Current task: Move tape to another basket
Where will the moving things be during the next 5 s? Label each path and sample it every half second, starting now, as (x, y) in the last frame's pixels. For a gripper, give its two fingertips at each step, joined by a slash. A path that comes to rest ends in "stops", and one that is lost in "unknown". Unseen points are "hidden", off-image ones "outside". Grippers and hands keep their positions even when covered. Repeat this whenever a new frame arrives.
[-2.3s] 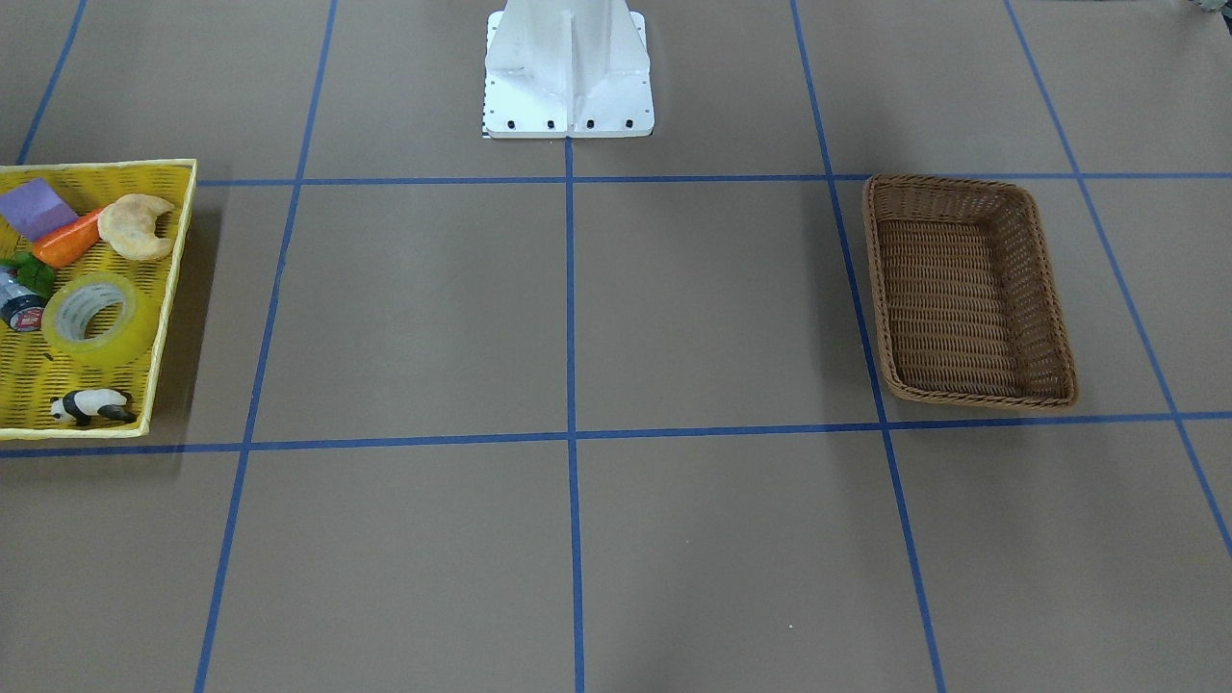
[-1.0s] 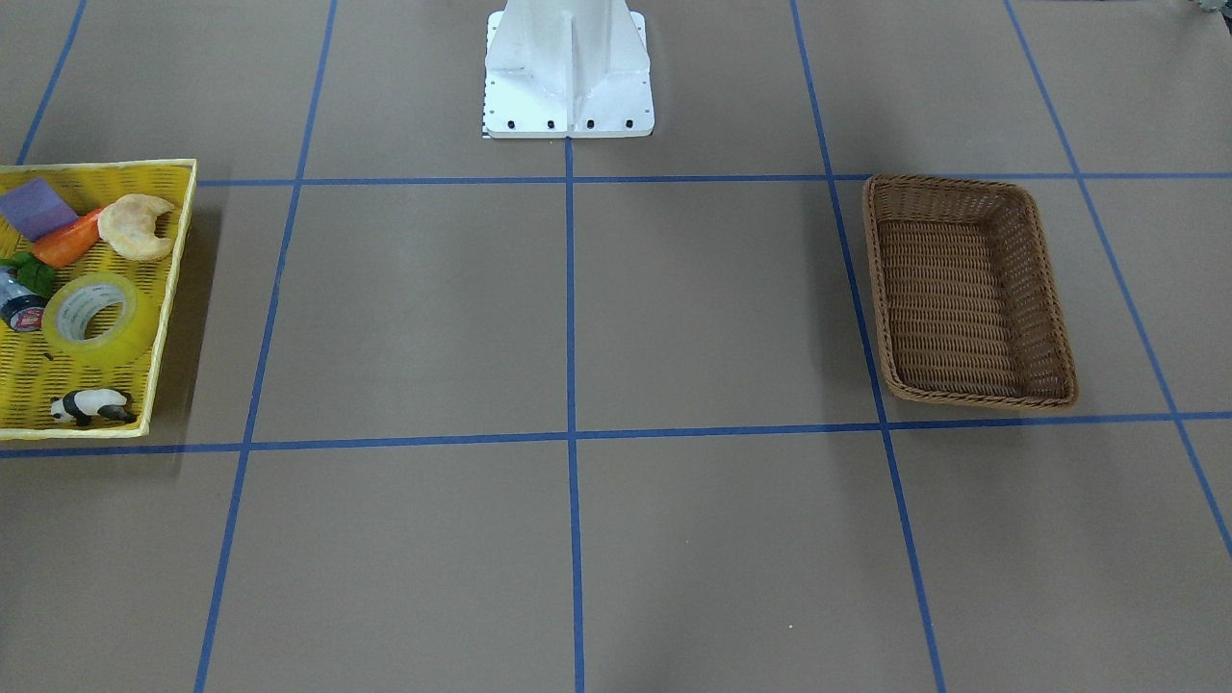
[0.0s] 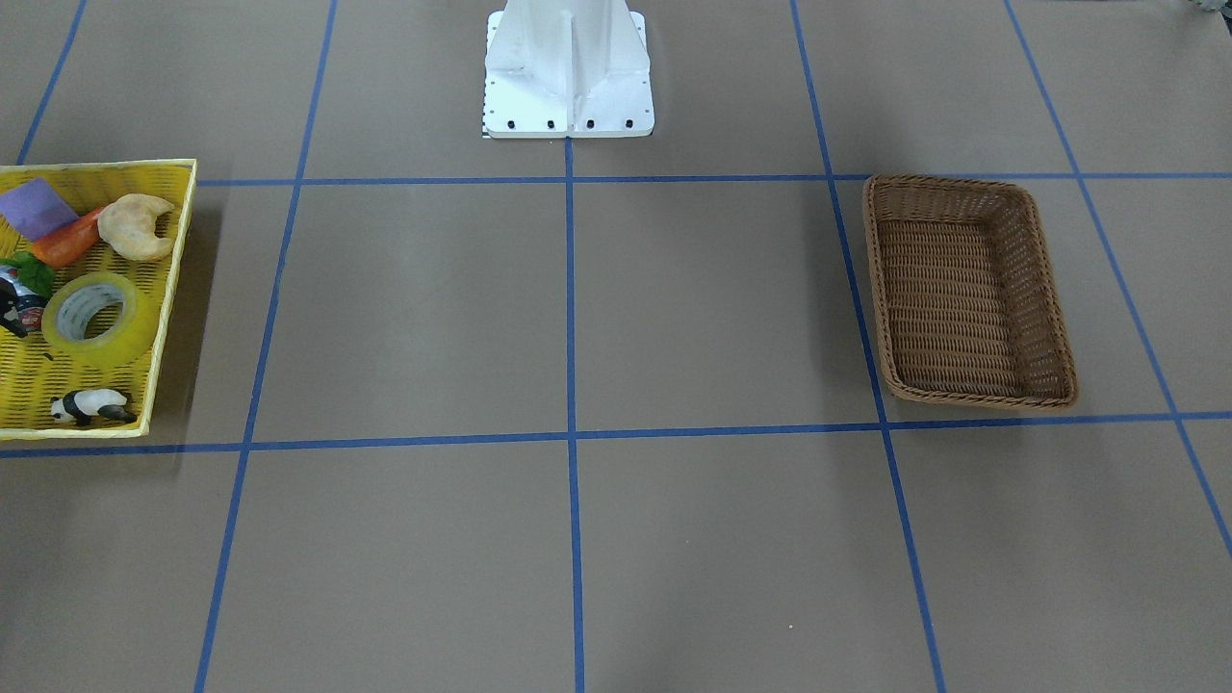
yellow tape roll: (98, 320) (98, 320) (100, 319) (102, 318) (94, 321) (61, 333) (203, 349) (374, 365) (545, 381) (639, 377) (733, 373)
robot's left gripper: outside outside outside outside outside outside outside outside outside outside/(1188, 262) (1128, 348)/(1052, 287)
robot's right gripper: (32, 334)/outside (64, 323)/outside (87, 320)/(27, 360) (81, 336)/(63, 349) (73, 337)/(58, 348) (17, 352)/outside (70, 390)/(49, 403) (291, 401)/(271, 412) (506, 396)/(486, 404) (649, 393)/(629, 400) (720, 385)/(700, 393)

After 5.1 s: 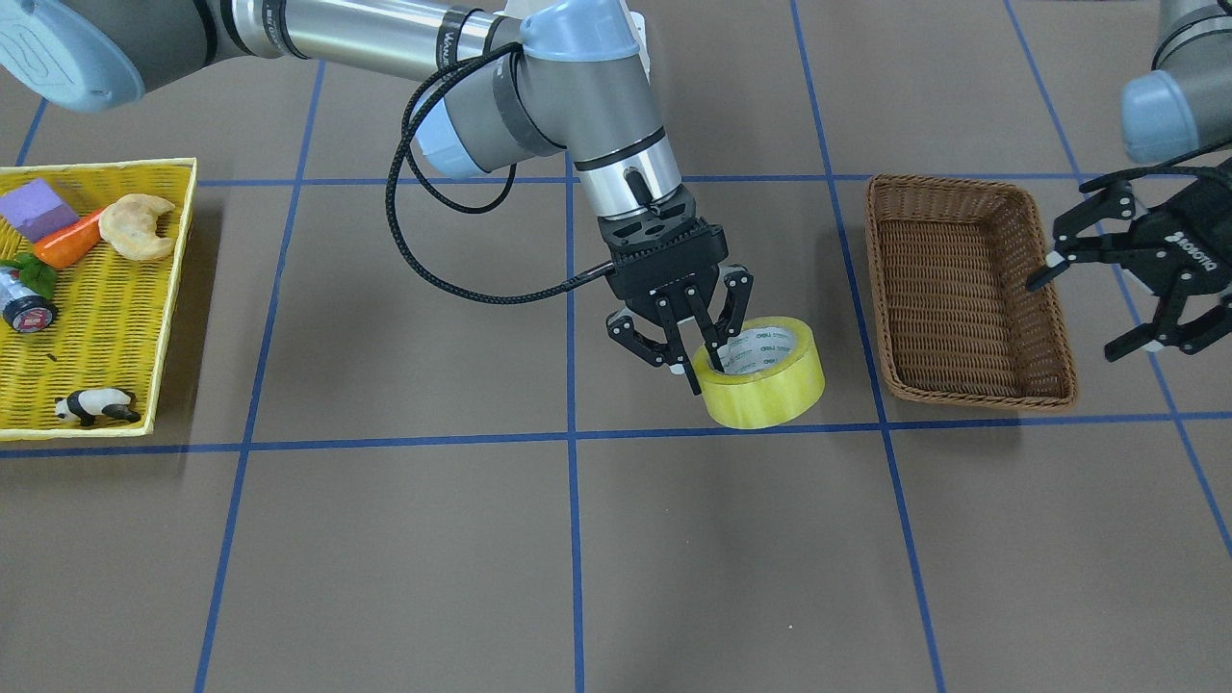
yellow tape roll: (760, 372) (770, 359) (779, 346) (789, 333) (798, 319) (807, 304) (809, 301) (810, 301) (830, 298) (868, 292) (936, 275)
robot's left gripper: (1086, 353)/(1012, 288) (966, 356)/(895, 291) (916, 349)/(850, 284) (884, 338)/(823, 269) (879, 336)/(819, 267) (863, 331)/(807, 264) (834, 321)/(801, 281) (839, 324)/(806, 286) (855, 324)/(823, 290) (910, 317)/(884, 295) (972, 294)/(953, 277)
robot's right gripper: (725, 384)/(705, 392) (733, 377)/(713, 385) (740, 369)/(720, 378) (755, 349)/(736, 359) (769, 328)/(750, 340) (777, 319)/(756, 332) (777, 289)/(723, 328) (706, 241)/(637, 296) (574, 347)/(490, 381) (314, 431)/(211, 457) (26, 440)/outside

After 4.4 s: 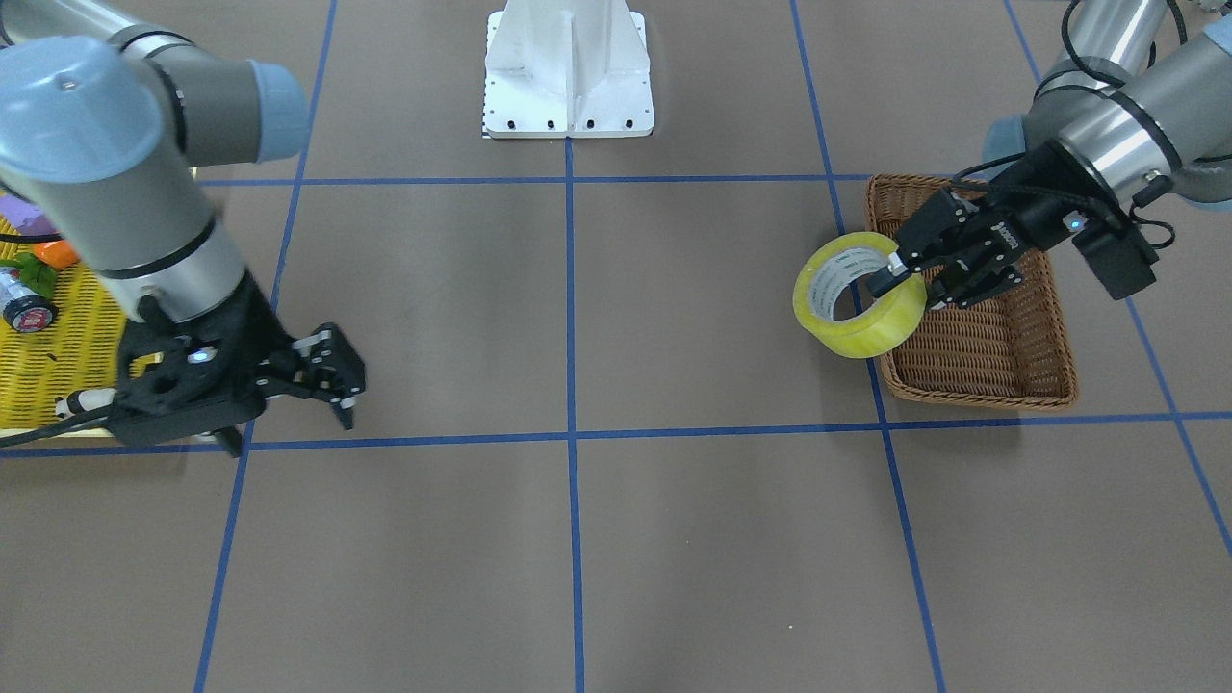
yellow tape roll: (859, 295) (926, 278) (956, 286) (979, 298) (1003, 310) (994, 320) (986, 328) (982, 329) (962, 328) (940, 326) (930, 325)
robot's left gripper: (896, 317)/(869, 294) (966, 299)/(946, 281) (1000, 283)/(984, 267) (1023, 302)/(1008, 289) (1036, 323)/(1022, 310) (1025, 321)/(1007, 304) (1024, 316)/(1002, 295) (1017, 314)/(992, 286) (991, 312)/(965, 280) (1007, 312)/(978, 274) (1158, 353)/(1100, 314)
robot's right gripper: (358, 423)/(258, 448) (59, 444)/outside outside outside outside stops

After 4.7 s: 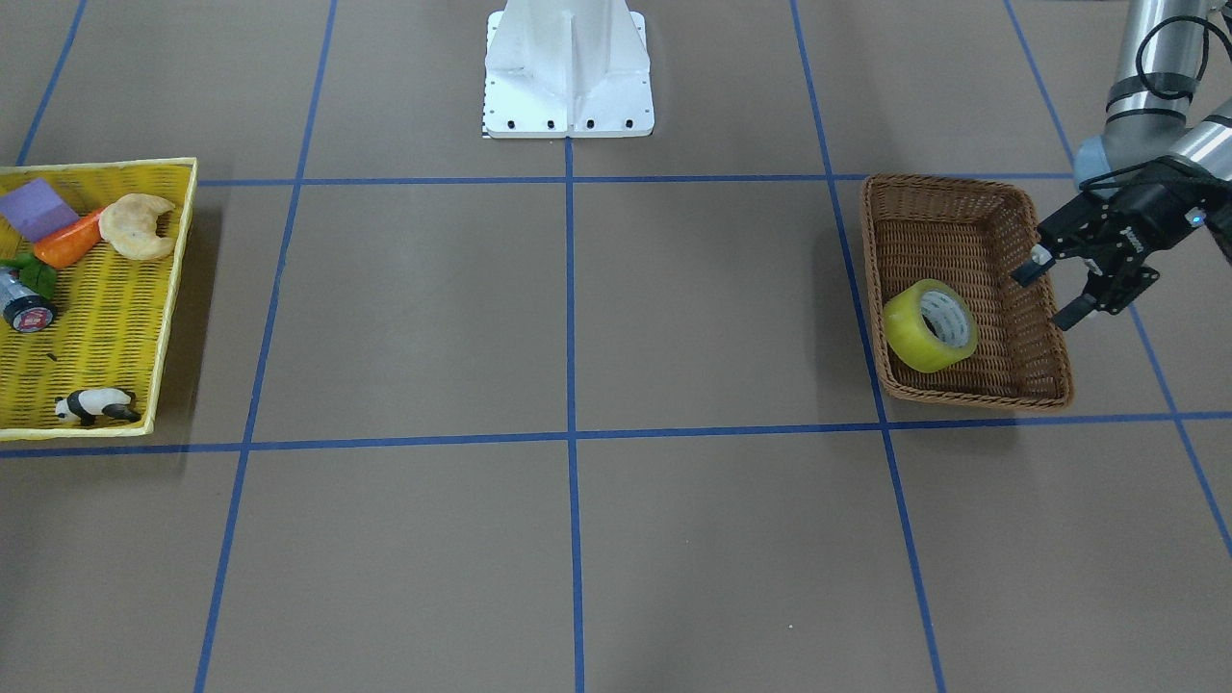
robot's left gripper: (1057, 328)/(1019, 287) outside/(1165, 330) outside outside outside outside outside stops

